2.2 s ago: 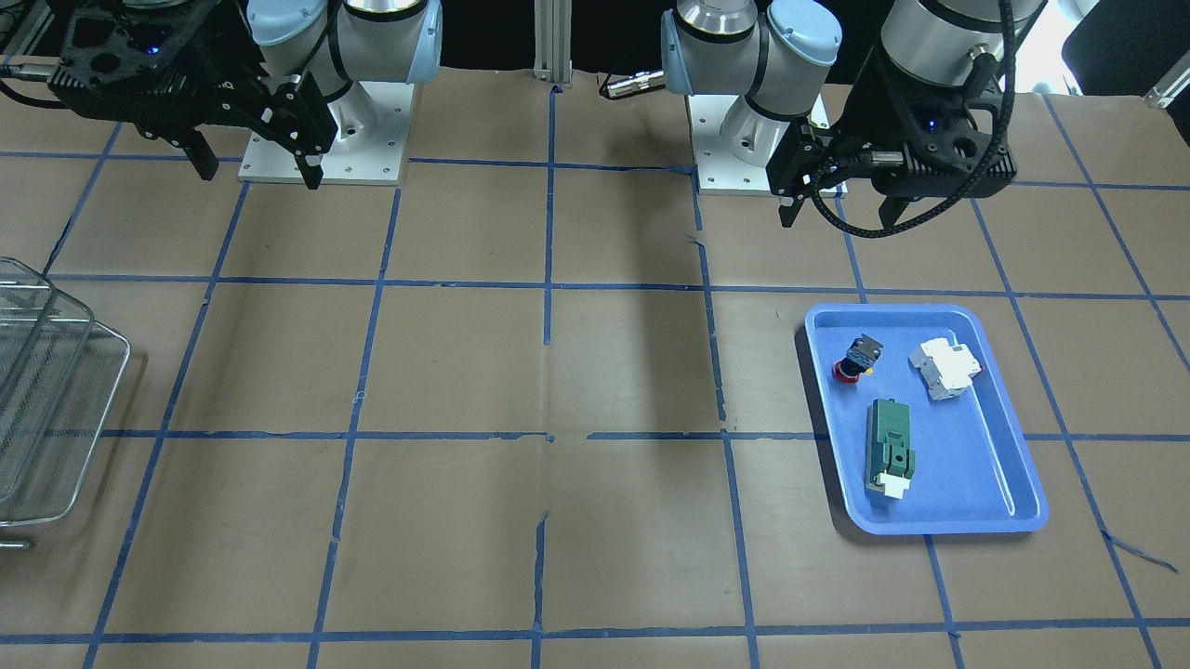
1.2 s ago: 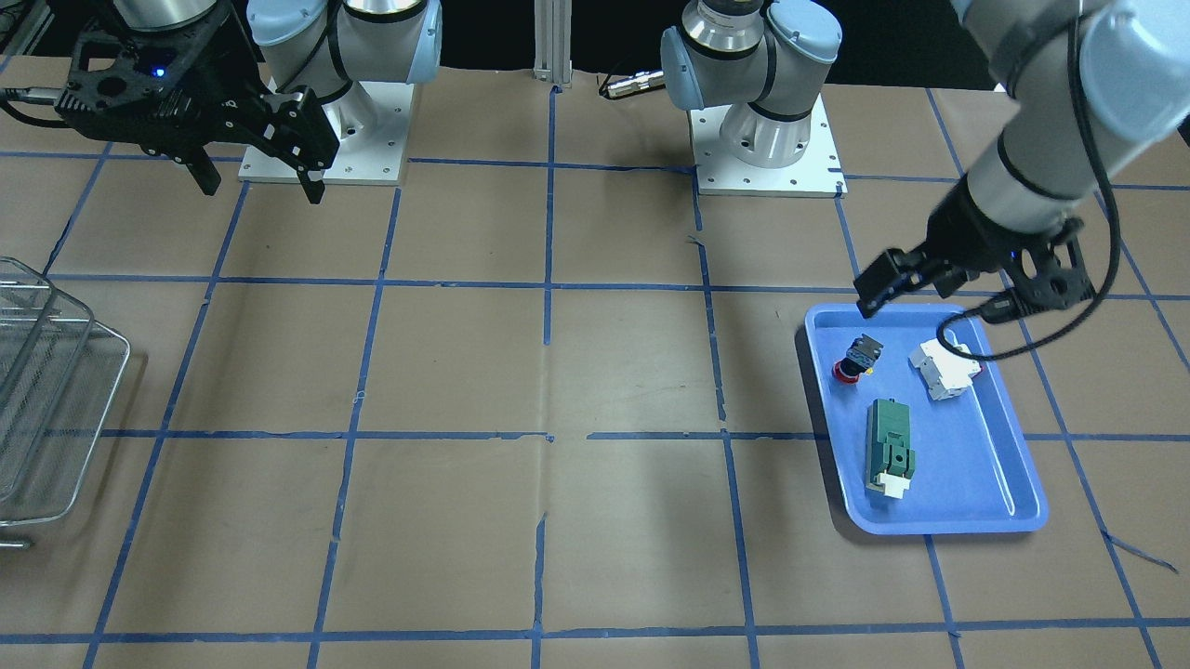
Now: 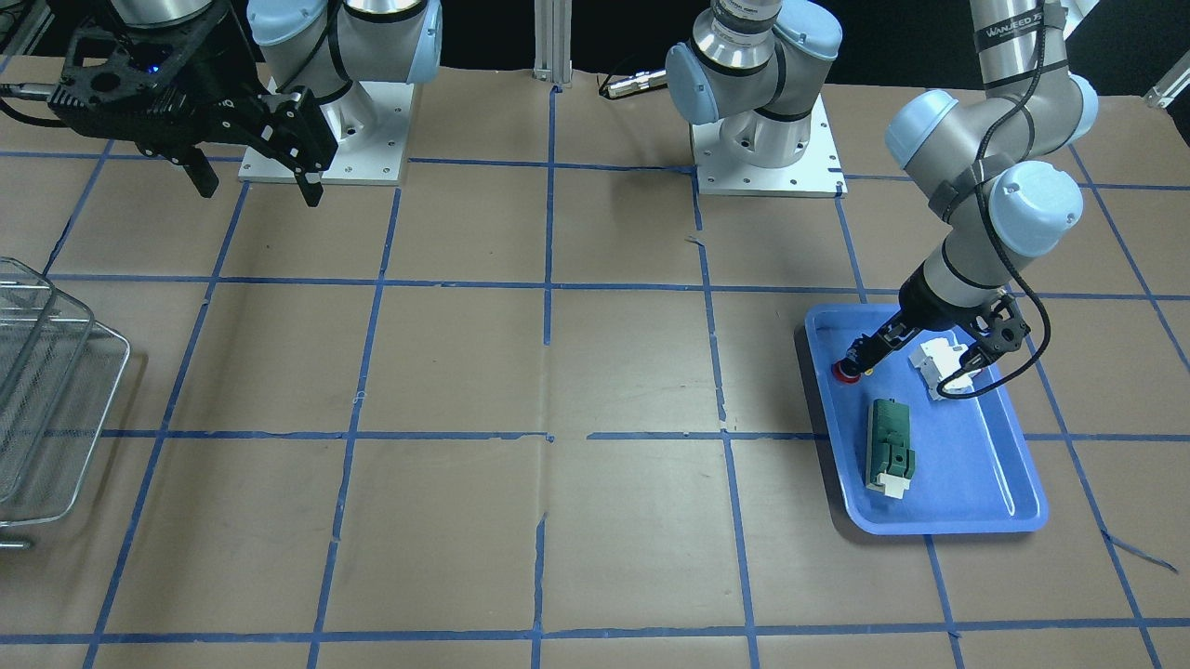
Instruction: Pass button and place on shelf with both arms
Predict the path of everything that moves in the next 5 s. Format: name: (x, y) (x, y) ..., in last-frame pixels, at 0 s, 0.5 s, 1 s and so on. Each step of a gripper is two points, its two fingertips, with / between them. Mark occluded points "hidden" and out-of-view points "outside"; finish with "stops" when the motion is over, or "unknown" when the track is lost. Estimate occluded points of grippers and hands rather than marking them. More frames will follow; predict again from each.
red-capped black push button: (857, 359) (858, 360) (859, 362) (852, 356) (787, 332) (666, 291) (594, 251) (521, 210) (465, 180) (460, 179) (459, 171)
robot's left gripper: (900, 331)/(860, 364) (888, 336)/(853, 366) (868, 349)/(850, 364) (874, 352)/(859, 363) (826, 327)/(810, 335) (664, 282)/(646, 280) (556, 232)/(542, 219) (508, 205)/(505, 184) (478, 191)/(476, 168) (472, 189)/(470, 167) (470, 180)/(470, 156)
robot's right gripper: (316, 206)/(221, 197) (316, 206)/(221, 197) (316, 206)/(221, 197) (279, 212)/(182, 204) (182, 216)/(82, 215) (253, 206)/(174, 224) (320, 189)/(272, 216) (345, 194)/(322, 223) (387, 184)/(372, 218) (420, 184)/(404, 216) (430, 178)/(414, 208)

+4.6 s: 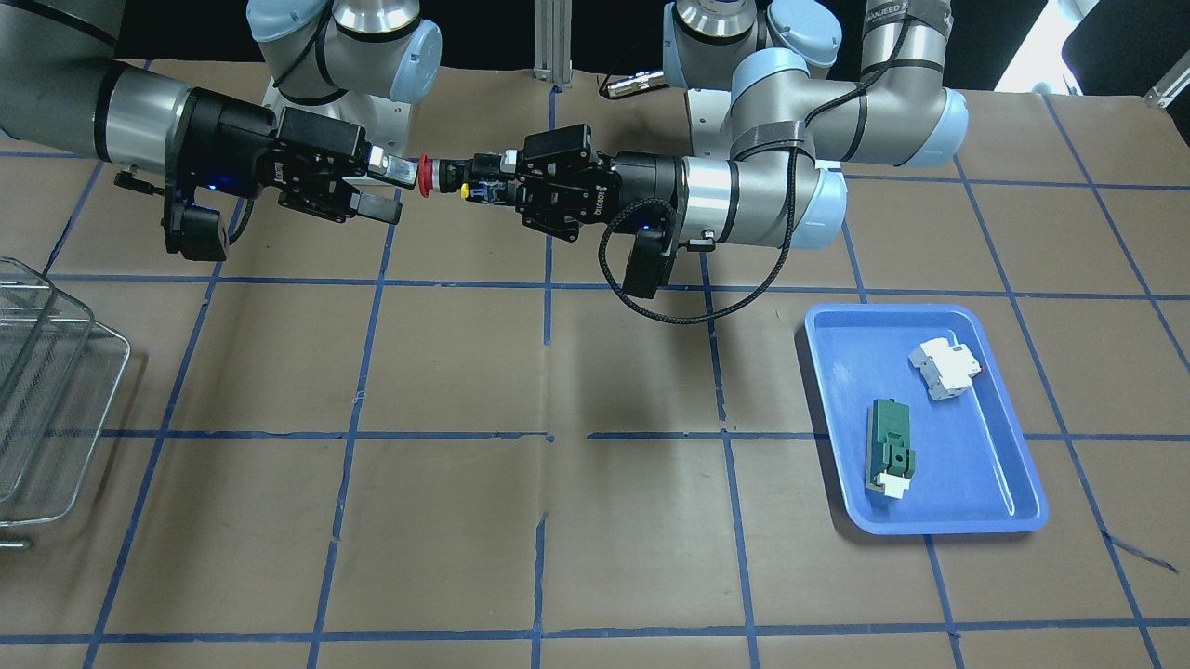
red-capped black push button: (459, 178) (459, 169) (459, 163) (458, 163) (458, 162) (454, 160) (450, 158) (432, 160) (266, 206) (100, 253) hidden
robot's left gripper: (472, 189)/(470, 166) (471, 178)/(470, 155) (470, 173)/(470, 148) (470, 166)/(470, 140) (470, 168)/(470, 143) (470, 170)/(469, 145) (475, 180)/(475, 126) (505, 205)/(499, 133) (637, 320)/(600, 280) (810, 325)/(739, 323) (867, 262)/(783, 278)
robot's right gripper: (421, 184)/(405, 216) (431, 178)/(415, 207) (433, 168)/(416, 202) (445, 150)/(428, 192) (458, 144)/(439, 187) (462, 149)/(453, 168) (460, 143)/(452, 161) (442, 147)/(433, 164) (305, 181)/(284, 193) (123, 239)/(87, 238) outside

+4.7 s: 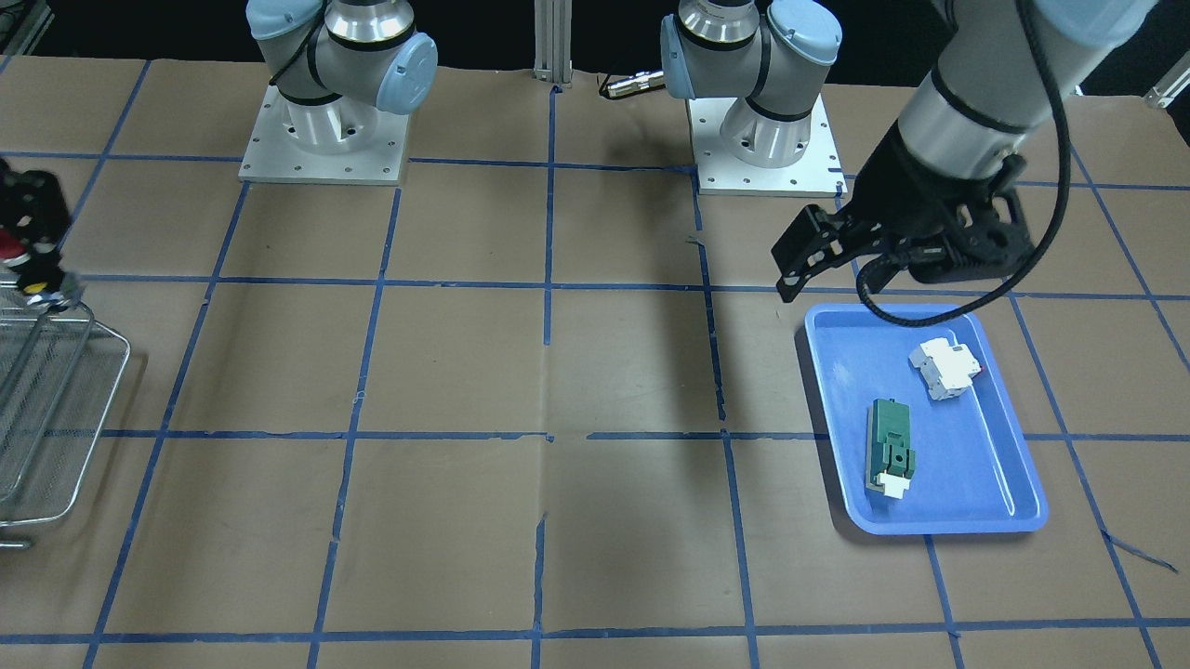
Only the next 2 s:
robot's left gripper: (861, 290)/(783, 299) (855, 249)/(768, 261) (857, 228)/(768, 226) (869, 227)/(779, 224) (868, 228)/(778, 224)
robot's right gripper: (59, 271)/(21, 267) outside outside outside outside

